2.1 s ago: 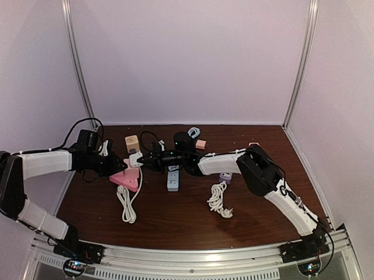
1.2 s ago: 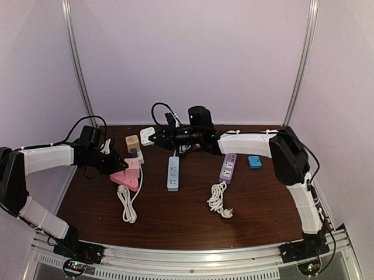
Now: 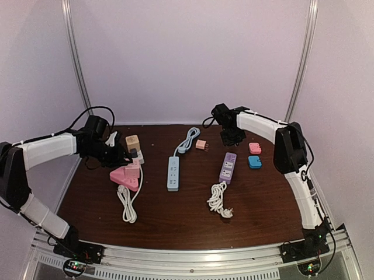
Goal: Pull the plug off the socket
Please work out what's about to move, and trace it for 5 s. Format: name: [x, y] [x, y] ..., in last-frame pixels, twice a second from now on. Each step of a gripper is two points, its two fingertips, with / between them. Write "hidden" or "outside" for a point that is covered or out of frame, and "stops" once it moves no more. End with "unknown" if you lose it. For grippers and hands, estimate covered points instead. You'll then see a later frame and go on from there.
pink triangular socket: [126, 178] [126, 178] [126, 178] [126, 178] [126, 178] [129, 177] [132, 176] [133, 175] [135, 174] stops
pink cube adapter: [132, 168] [132, 168] [132, 168] [132, 168] [132, 168] [136, 168] [141, 167] [143, 168] stops
robot's left gripper: [128, 163]/[132, 162] [130, 163]/[134, 161] [129, 163]/[135, 161] [117, 157]/[124, 154] [105, 178]/[115, 170] [114, 176]/[120, 169] [122, 178]/[126, 173] [126, 177]/[130, 172] [128, 176]/[131, 172] [130, 175]/[135, 171] [129, 173]/[133, 170]
robot's right gripper: [235, 142]/[238, 141] [236, 145]/[239, 144] [229, 147]/[237, 144] [210, 141]/[226, 138] [164, 141]/[182, 140] [155, 144]/[173, 144] [147, 154]/[166, 154] [141, 163]/[159, 165] [139, 166]/[153, 170] [141, 166]/[151, 170] [140, 166]/[149, 171]

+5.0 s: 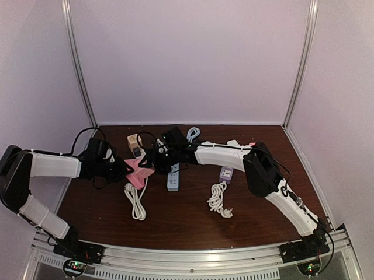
pink triangular socket: [136, 173] [129, 162] [127, 159] [126, 156] [127, 150] [129, 149] [114, 157] [106, 160] [101, 157] [89, 158] [94, 163]
pink cube adapter: [146, 168] [140, 157] [140, 154] [139, 152] [139, 147] [141, 143] [141, 140] [152, 138] [179, 138] [197, 138] [202, 143]
robot's left gripper: [128, 173]/[132, 170] [121, 164]/[125, 160] [119, 160]/[123, 157] [118, 158]/[122, 155] [118, 151]/[123, 149] [122, 149]/[127, 146] [119, 149]/[124, 147] [99, 156]/[105, 153] [99, 150]/[104, 148] [87, 156]/[92, 156] [91, 159]/[99, 160]
robot's right gripper: [139, 166]/[149, 171] [136, 154]/[145, 160] [137, 151]/[146, 156] [136, 150]/[145, 155] [136, 144]/[145, 150] [137, 142]/[146, 147] [137, 141]/[147, 147] [142, 137]/[151, 143] [176, 138]/[186, 143] [192, 137]/[203, 140] [196, 142]/[208, 145]

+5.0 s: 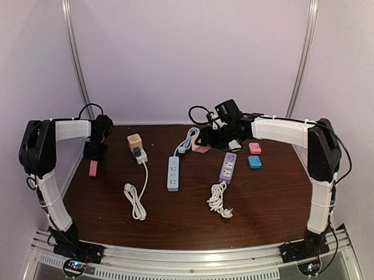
pink triangular socket: [94, 163] [97, 163] [101, 163] [104, 162] stops
pink cube adapter: [202, 143] [203, 143] [205, 143] [207, 142] [211, 135] [213, 135] [215, 136] [219, 136] [222, 137] stops
robot's left gripper: [91, 159]/[99, 160] [92, 160]/[107, 162] [96, 159]/[114, 160] [101, 153]/[120, 152] [109, 151]/[127, 148] [112, 147]/[130, 143] [113, 147]/[131, 143] [116, 142]/[133, 138] [114, 133]/[132, 127] [121, 134]/[135, 130] [130, 137]/[141, 134]
robot's right gripper: [196, 142]/[208, 145] [198, 143]/[210, 145] [200, 142]/[211, 145] [204, 141]/[215, 144] [211, 130]/[220, 136] [210, 132]/[217, 139] [211, 133]/[223, 142] [217, 135]/[229, 141] [218, 134]/[230, 140] [213, 127]/[230, 132] [210, 136]/[227, 140]

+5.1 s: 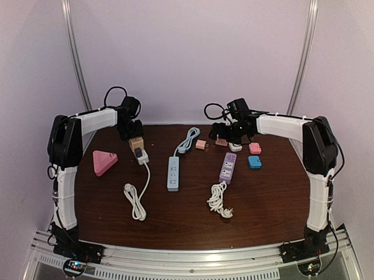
beige cube adapter: [136, 143] [142, 157] [146, 165] stops
dark grey plug: [138, 153] [145, 167] [148, 176] [148, 176] [148, 176] [148, 176] [148, 176] [148, 176] [148, 176] [149, 174] [158, 169]
white power strip: [140, 153] [146, 167] [150, 176] stops
robot's left gripper: [131, 138]/[141, 135] [137, 150]/[148, 147] [137, 156]/[149, 152] [136, 163]/[145, 160] [138, 168]/[146, 165] [136, 167]/[142, 163] [136, 167]/[141, 164] [135, 167]/[141, 164] [134, 165]/[140, 162] stops
robot's right gripper: [209, 136]/[226, 140] [202, 141]/[219, 143] [182, 150]/[200, 149] [167, 159]/[184, 156] [152, 173]/[168, 167] [149, 173]/[164, 167] [145, 178]/[158, 172] [148, 176]/[153, 174] [148, 177]/[153, 174] [148, 176]/[153, 173] [158, 165]/[164, 162]

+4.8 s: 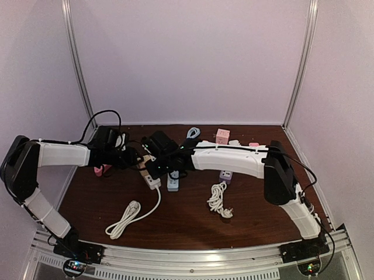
dark grey plug: [151, 170] [171, 166] [191, 162] [197, 166] stops
robot's left gripper: [136, 163]/[142, 161] [135, 163]/[141, 160] [134, 162]/[141, 160] [134, 162]/[141, 160] [134, 162]/[141, 160] [135, 157]/[150, 160] [141, 154]/[154, 164] [142, 158]/[153, 169] [143, 161]/[151, 167] [136, 162]/[148, 166] [138, 162]/[150, 163]
robot's right gripper: [152, 168]/[157, 165] [178, 161]/[184, 160] [192, 161]/[196, 162] [196, 162]/[200, 164] [198, 164]/[207, 165] [192, 158]/[204, 159] [190, 158]/[203, 158] [188, 155]/[202, 155] [177, 152]/[189, 152] [165, 163]/[171, 163] [162, 166]/[165, 167]

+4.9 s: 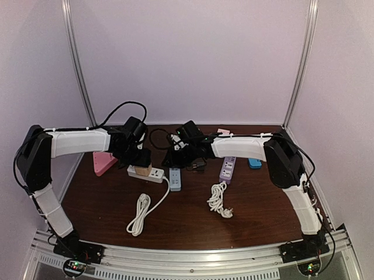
beige cube adapter: [143, 167] [144, 167] [144, 167] [144, 168] [145, 168] [145, 167] [145, 166] [145, 166] [151, 152] [141, 149] [145, 148]
robot's left gripper: [137, 162]/[150, 163] [138, 162]/[151, 163] [138, 162]/[151, 163] [139, 166]/[152, 168] [139, 166]/[151, 168] [139, 164]/[151, 166] [139, 163]/[151, 165] [140, 163]/[152, 166] [146, 151]/[158, 152] [133, 149]/[145, 149] [138, 150]/[148, 148]
robot's right gripper: [163, 165]/[166, 166] [157, 169]/[158, 170] [156, 174]/[156, 174] [155, 174]/[155, 174] [155, 173]/[155, 173] [155, 170]/[155, 170] [154, 170]/[154, 170] [155, 170]/[155, 170] [156, 171]/[156, 171] [157, 170]/[157, 170] [164, 139]/[174, 140]

